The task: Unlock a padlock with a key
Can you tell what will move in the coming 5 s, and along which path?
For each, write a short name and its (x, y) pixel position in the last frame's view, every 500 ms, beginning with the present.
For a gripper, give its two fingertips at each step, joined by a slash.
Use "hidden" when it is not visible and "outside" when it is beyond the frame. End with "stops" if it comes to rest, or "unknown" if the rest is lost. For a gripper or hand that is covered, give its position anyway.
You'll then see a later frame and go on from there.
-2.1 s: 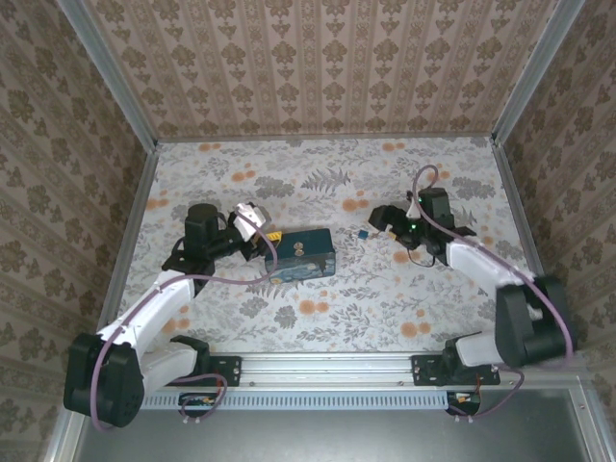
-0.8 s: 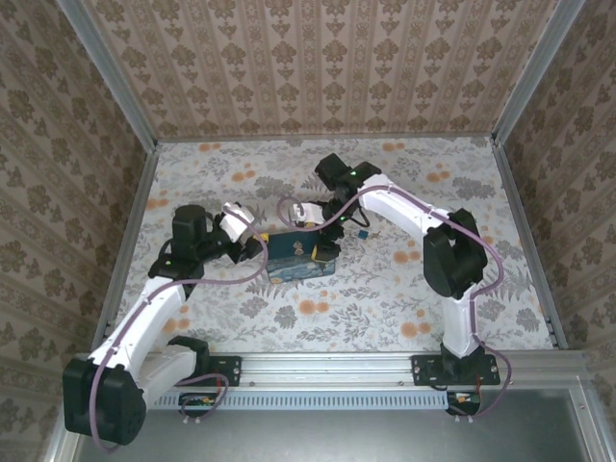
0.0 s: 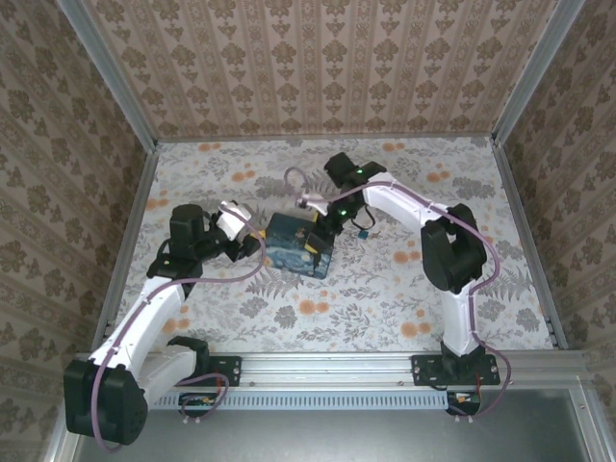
Starry Night patterned tin box: (298, 245) (288, 218) (288, 203) (298, 211) stops
small blue padlock: (363, 234) (363, 234) (363, 234) (363, 234) (363, 234) hidden hidden hidden hidden (357, 233) (266, 258)
small metal keys: (373, 235) (373, 235) (373, 235) (373, 235) (373, 235) hidden hidden hidden hidden hidden (275, 257)
robot's left gripper: (249, 214)/(264, 231) (246, 213)/(262, 229) (244, 211)/(260, 227) (241, 210)/(258, 225) (235, 206)/(255, 218) (258, 211)/(277, 222) (257, 210)/(277, 221) (262, 215)/(281, 225) (261, 214)/(281, 221) (265, 206)/(285, 209) (292, 206)/(307, 202)
robot's right gripper: (307, 246)/(310, 230) (292, 212)/(304, 217) (293, 194)/(305, 208) (308, 208)/(331, 224) (335, 202)/(363, 205) (364, 238)/(381, 230) (361, 237)/(370, 225) (360, 240)/(368, 225) (360, 239)/(363, 233) (360, 236)/(362, 233) (334, 224)/(334, 224)

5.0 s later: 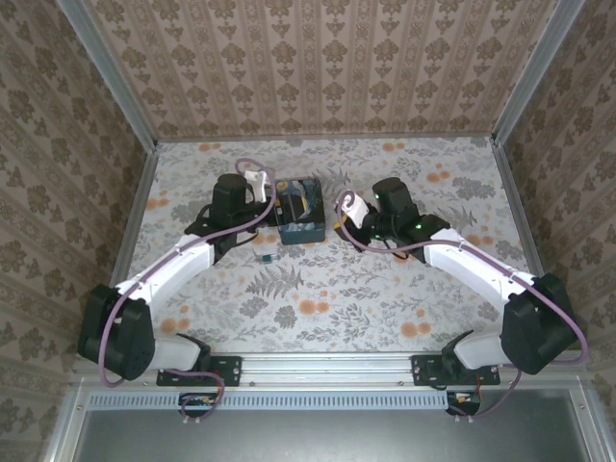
small blue padlock: (266, 258) hidden hidden hidden hidden (232, 265) (234, 264) stops
small metal keys: (275, 257) hidden hidden hidden hidden (241, 266) stops
robot's left gripper: (292, 206)/(307, 202) (249, 226)/(265, 218) (222, 289)/(238, 276) (225, 278)/(236, 261) (225, 276)/(235, 258) (228, 261)/(240, 246) (227, 259)/(243, 251) (232, 264)/(246, 259) (231, 263)/(243, 260) (232, 260)/(242, 258) (236, 260)/(242, 258)
robot's right gripper: (334, 225)/(334, 224) (323, 241)/(333, 230) (330, 241)/(342, 232) (332, 245)/(345, 238) (336, 244)/(350, 237) (342, 247)/(356, 242) (345, 246)/(358, 242) (346, 246)/(359, 242) stops

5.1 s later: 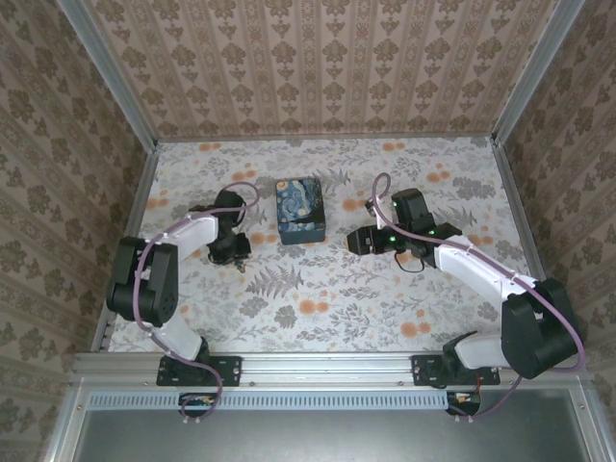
small blue padlock: (238, 262) hidden hidden (294, 183) stops
small metal keys: (242, 269) hidden hidden (300, 188) (302, 187) (302, 187) (302, 187) (303, 188) hidden hidden hidden
robot's left gripper: (237, 259)/(243, 257) (257, 188)/(262, 186) (278, 179)/(283, 177) (289, 179)/(293, 176) (291, 176)/(296, 174) (293, 177)/(298, 174) (295, 174)/(299, 171) (293, 173)/(298, 170) (294, 174)/(298, 172) stops
robot's right gripper: (346, 241)/(358, 237) (311, 228)/(320, 227) (295, 210)/(301, 207) (289, 197)/(294, 193) (291, 193)/(294, 191) (291, 194)/(295, 191) (296, 188)/(296, 188) (303, 193)/(303, 193) (304, 184)/(311, 180) (298, 181)/(303, 179) (299, 183)/(302, 181)

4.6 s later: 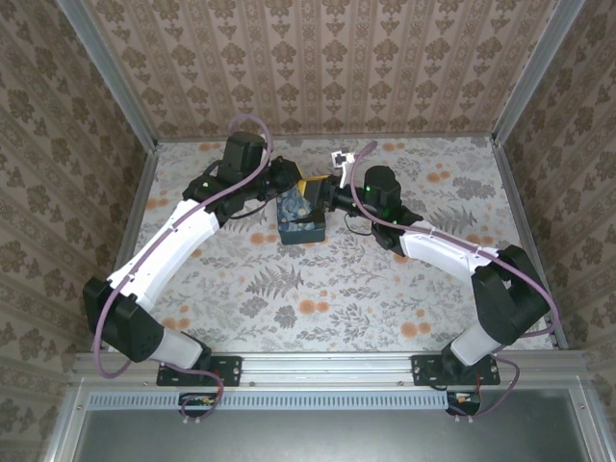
small blue padlock: (297, 181) (298, 181) (298, 181) hidden hidden hidden hidden hidden (258, 259) stops
robot's left gripper: (296, 175)/(300, 173) (298, 176)/(301, 173) (296, 175)/(300, 172) (289, 176)/(293, 173) (265, 213)/(268, 210) (257, 261)/(260, 259) (250, 261)/(268, 251) (194, 253)/(223, 240) (176, 224)/(211, 216) (182, 226)/(217, 224) (179, 214)/(213, 211)
robot's right gripper: (299, 181)/(303, 180) (300, 182)/(301, 181) (301, 182)/(301, 182) (307, 200)/(307, 200) (351, 213)/(351, 213) (356, 245)/(356, 245) (359, 232)/(375, 241) (416, 213)/(448, 221) (419, 209)/(452, 212) stops

